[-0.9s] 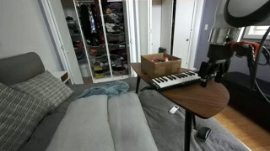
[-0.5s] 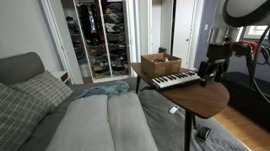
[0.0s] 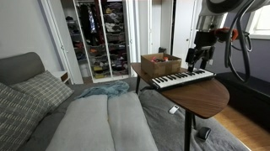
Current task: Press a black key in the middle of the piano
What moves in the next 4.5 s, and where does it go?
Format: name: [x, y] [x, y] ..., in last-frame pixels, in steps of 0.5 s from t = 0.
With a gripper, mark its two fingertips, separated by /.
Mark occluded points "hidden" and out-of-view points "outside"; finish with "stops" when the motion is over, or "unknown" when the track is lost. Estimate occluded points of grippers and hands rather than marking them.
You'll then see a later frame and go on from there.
gripper: [203, 69]/[191, 72] [189, 73]/[184, 75] [183, 74]/[183, 74] [182, 74]/[182, 74] [181, 75]/[181, 75] [181, 75]/[181, 75] [181, 73]/[181, 73] [187, 66]/[186, 67] [200, 60]/[193, 63] [210, 54]/[199, 59]

